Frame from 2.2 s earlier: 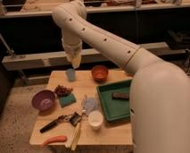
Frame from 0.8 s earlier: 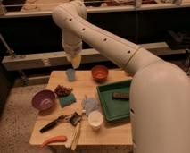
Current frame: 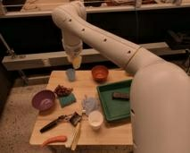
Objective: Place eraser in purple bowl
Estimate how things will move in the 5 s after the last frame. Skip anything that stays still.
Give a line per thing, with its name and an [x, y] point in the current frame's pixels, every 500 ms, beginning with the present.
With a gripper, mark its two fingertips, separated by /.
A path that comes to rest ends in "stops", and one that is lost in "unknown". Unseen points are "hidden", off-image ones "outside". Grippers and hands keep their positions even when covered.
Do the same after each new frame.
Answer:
robot's right gripper: [78, 69]/[70, 60] [87, 72]/[80, 62] [96, 77]/[90, 66] [110, 81]/[107, 74] [131, 89]/[126, 74] [132, 89]/[127, 75] [133, 97]/[129, 84] [134, 98]/[130, 85] [133, 98]/[129, 85] [137, 99]/[132, 85] [139, 100]/[134, 87]

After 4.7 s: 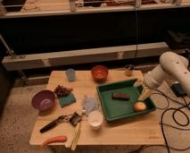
dark rectangular eraser: [121, 96] [121, 96] [121, 96] [121, 96] [121, 96] [121, 96] [120, 96] [119, 95] [118, 86] [108, 79] [104, 80]
robot's right gripper: [139, 99]/[134, 85] [137, 101]/[132, 87] [133, 99]/[128, 86] [130, 99]/[127, 86] [128, 101]/[126, 88] [127, 102]/[124, 89] [125, 100]/[122, 91] [122, 94]/[122, 93] [122, 84]/[121, 83] [112, 76]/[112, 75] [103, 79]/[102, 78]

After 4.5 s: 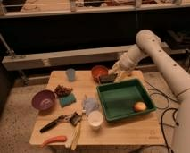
dark rectangular eraser: [108, 79] [104, 80] [99, 81] [92, 79] [82, 74] [73, 69] [67, 68] [64, 68] [61, 69] [58, 70] [54, 72]
robot's right gripper: [112, 76]/[112, 75] [103, 79]/[102, 78] [102, 79]/[101, 78] [102, 79]/[101, 78] [88, 69]/[88, 68] [78, 65]/[77, 64] [71, 64]/[71, 63] [69, 64]/[69, 63] [67, 65]/[66, 64] [64, 66]/[64, 65] [61, 68]/[60, 67]

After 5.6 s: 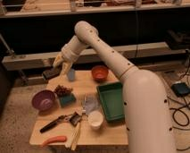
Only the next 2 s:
dark rectangular eraser: [51, 74] [44, 77] [43, 81] [40, 84] [38, 88]
robot's right gripper: [58, 69]/[57, 68] [50, 72]/[49, 71] [48, 76]/[47, 75] [46, 78]/[45, 78] [43, 83]/[43, 82]

